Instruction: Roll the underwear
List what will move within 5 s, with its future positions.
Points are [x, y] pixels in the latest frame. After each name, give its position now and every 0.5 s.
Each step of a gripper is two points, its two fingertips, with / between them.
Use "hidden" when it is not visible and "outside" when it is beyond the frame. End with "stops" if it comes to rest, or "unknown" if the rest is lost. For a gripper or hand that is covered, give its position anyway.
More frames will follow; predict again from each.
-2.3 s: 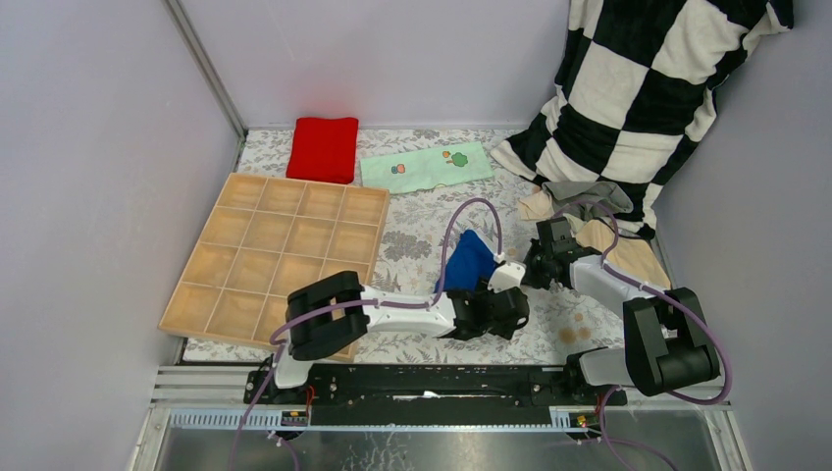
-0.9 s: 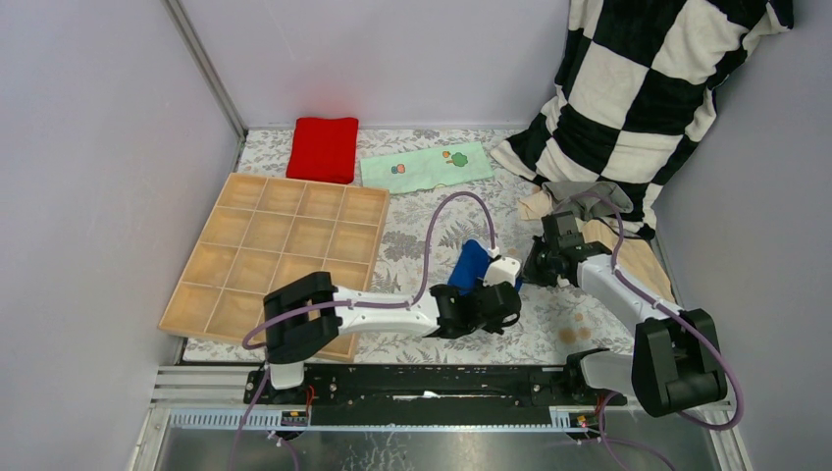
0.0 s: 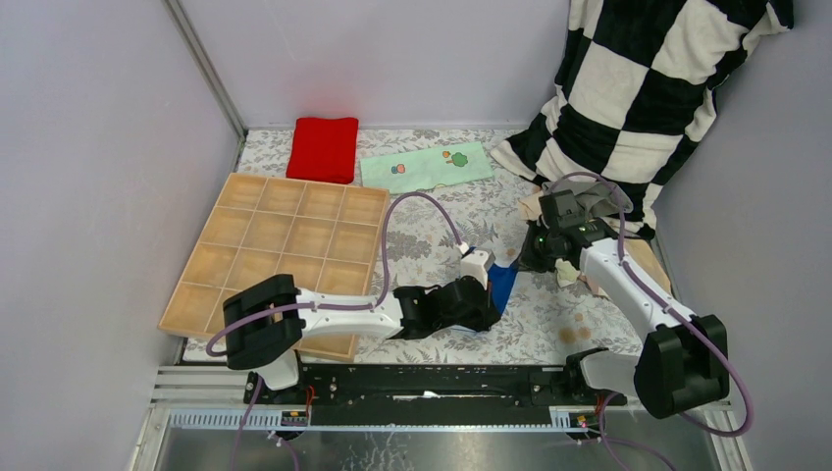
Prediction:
blue underwear with white waistband: [486, 293] [477, 287] [471, 280] [481, 276] [482, 273] [480, 270] [484, 281] [495, 299] [495, 300] [490, 294] [486, 288]
robot's left gripper: [498, 314]/[498, 314] [498, 312]/[498, 312] [481, 311]/[481, 311] [497, 307]/[497, 307] [486, 305]/[486, 305] [477, 298]/[477, 298] [489, 328]/[489, 328] [504, 338]/[504, 338] [501, 333]/[501, 333] [491, 323]/[491, 323] [489, 320]/[489, 320]
robot's right gripper: [514, 267]/[514, 267] [503, 266]/[503, 266] [492, 264]/[492, 264] [509, 257]/[509, 257] [501, 257]/[501, 257] [496, 252]/[496, 252] [512, 272]/[512, 272] [522, 286]/[522, 286] [521, 285]/[521, 285] [517, 279]/[517, 279] [512, 271]/[512, 271]

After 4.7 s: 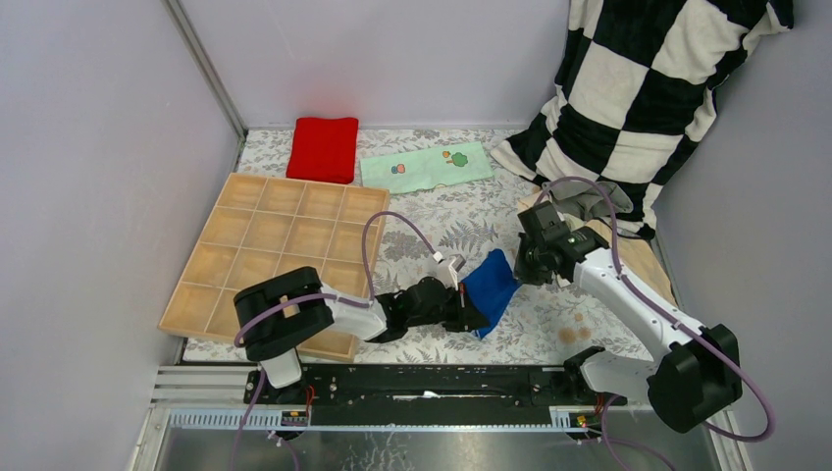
blue underwear with white waistband: [487, 291] [486, 286] [484, 280] [483, 277] [482, 275] [483, 273] [484, 271] [483, 271] [481, 273] [481, 284] [481, 299]
robot's left gripper: [489, 320]/[489, 320] [487, 314]/[487, 314] [478, 299]/[478, 299] [477, 291]/[477, 291] [478, 289]/[478, 289] [476, 288]/[476, 288] [473, 292]/[473, 292] [473, 288]/[473, 288] [472, 288]/[472, 288] [467, 302]/[467, 302] [479, 338]/[491, 350]
robot's right gripper: [516, 279]/[516, 279] [507, 266]/[507, 266] [497, 258]/[497, 258] [490, 251]/[490, 251] [485, 252]/[488, 252] [477, 248]/[490, 249] [484, 229]/[508, 233] [483, 243]/[503, 247] [474, 250]/[493, 254] [484, 238]/[506, 242] [499, 249]/[521, 255]

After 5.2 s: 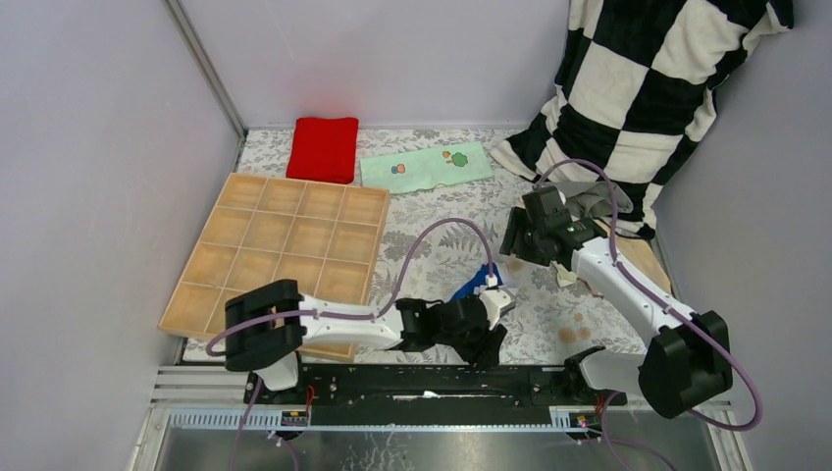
blue underwear with white waistband: [481, 304] [480, 315] [478, 316] [477, 316] [479, 315] [481, 314] [483, 315] [484, 316] [482, 319] [481, 323] [466, 305]
robot's left gripper: [485, 345]/[497, 359] [452, 310]/[462, 316] [453, 313]/[453, 313] [452, 321]/[452, 321] [452, 320]/[452, 320] [452, 320]/[452, 320] [452, 321]/[452, 321] [448, 315]/[448, 315] [443, 272]/[443, 272] [401, 260]/[401, 260] [380, 267]/[380, 267]
robot's right gripper: [501, 250]/[524, 256] [489, 265]/[500, 267] [465, 299]/[466, 299] [474, 305]/[474, 305] [504, 305]/[504, 305] [521, 290]/[522, 290] [492, 297]/[493, 298] [519, 318]/[520, 319] [478, 303]/[483, 304] [455, 317]/[457, 317] [427, 270]/[430, 271]

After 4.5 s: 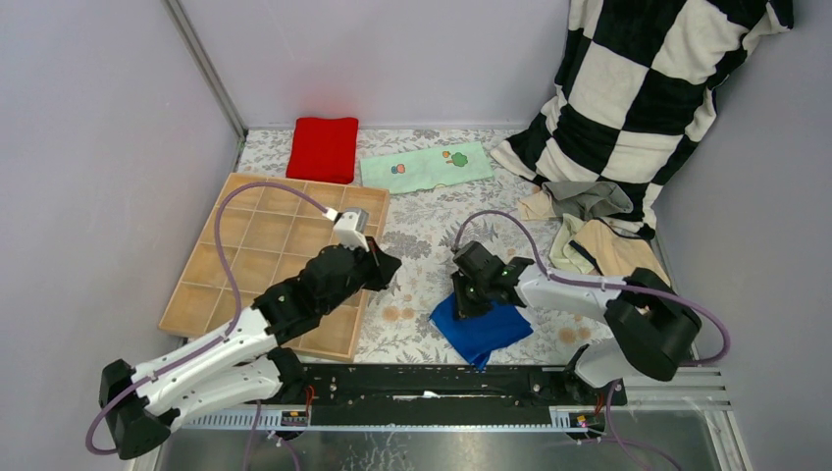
blue underwear with white waistband: [481, 323] [466, 305] [453, 290] [455, 292] stops
robot's left gripper: [400, 261]/[400, 261] [380, 267]/[380, 267] [391, 281]/[391, 281] [425, 342]/[425, 342] [430, 335]/[430, 335] [427, 302]/[427, 302] [420, 288]/[420, 288] [398, 292]/[404, 292] [392, 302]/[398, 301] stops
robot's right gripper: [455, 317]/[456, 317] [427, 269]/[430, 269] [464, 216]/[472, 218] [485, 248]/[489, 248] [496, 270]/[500, 270] [494, 311]/[498, 312] [504, 306]/[519, 312] [473, 266]/[492, 269] [404, 261]/[427, 255] [411, 270]/[438, 257] [420, 275]/[439, 260]

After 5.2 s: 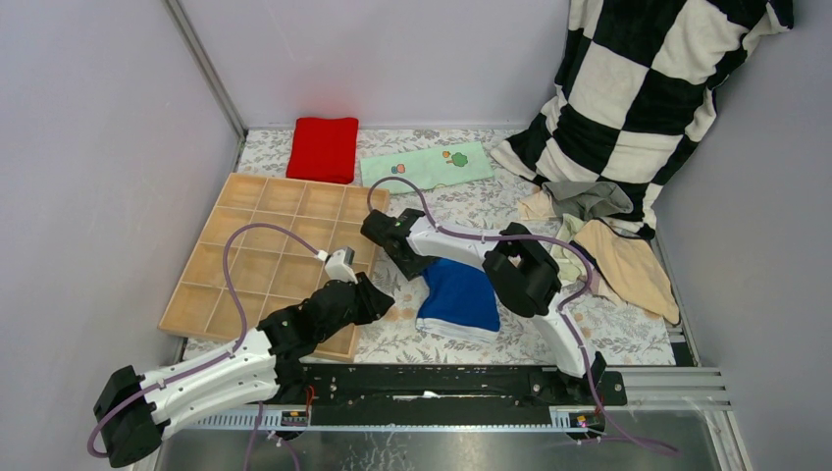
robot's left gripper: [387, 301]/[393, 300] [386, 302]/[393, 301] [400, 299]/[423, 299] [411, 300]/[437, 304] [426, 303]/[431, 304] [419, 289]/[422, 290] [419, 299]/[422, 300] [429, 302]/[433, 303] [442, 303]/[447, 305] [453, 308]/[457, 310] [460, 310]/[466, 313]
robot's right gripper: [421, 272]/[437, 260] [428, 262]/[428, 262] [433, 252]/[433, 252] [427, 253]/[427, 253] [430, 246]/[430, 246] [440, 242]/[440, 242] [447, 245]/[447, 245] [458, 247]/[458, 247] [471, 251]/[471, 251] stops

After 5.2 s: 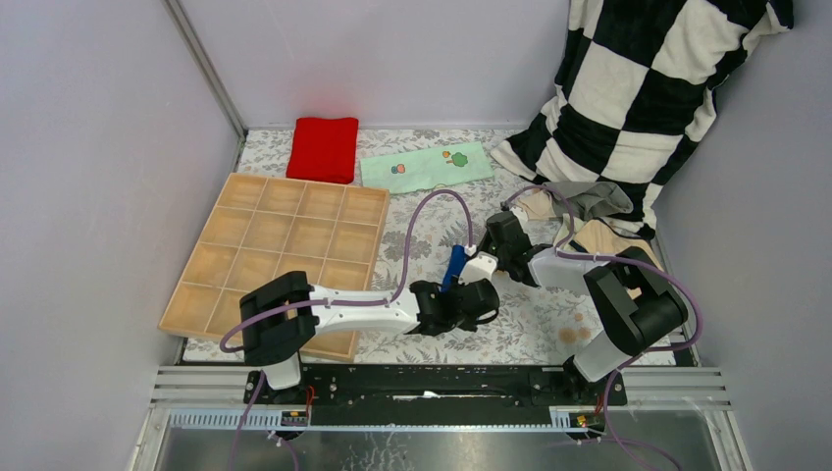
robot's left gripper: [467, 310]/[473, 313] [467, 317]/[474, 321] [454, 293]/[469, 299] [439, 291]/[454, 295] [434, 298]/[449, 302] [429, 301]/[445, 305] [422, 307]/[438, 310] [422, 307]/[438, 309] [423, 305]/[438, 307] [434, 319]/[450, 323] [486, 333]/[501, 338]
robot's right gripper: [474, 256]/[474, 256] [473, 256]/[474, 256] [472, 250]/[483, 254] [479, 247]/[496, 252] [481, 263]/[494, 266] [479, 243]/[493, 246] [454, 254]/[457, 254] [449, 263]/[450, 263] [447, 243]/[450, 243] [444, 249]/[446, 249] [461, 254]/[464, 253]

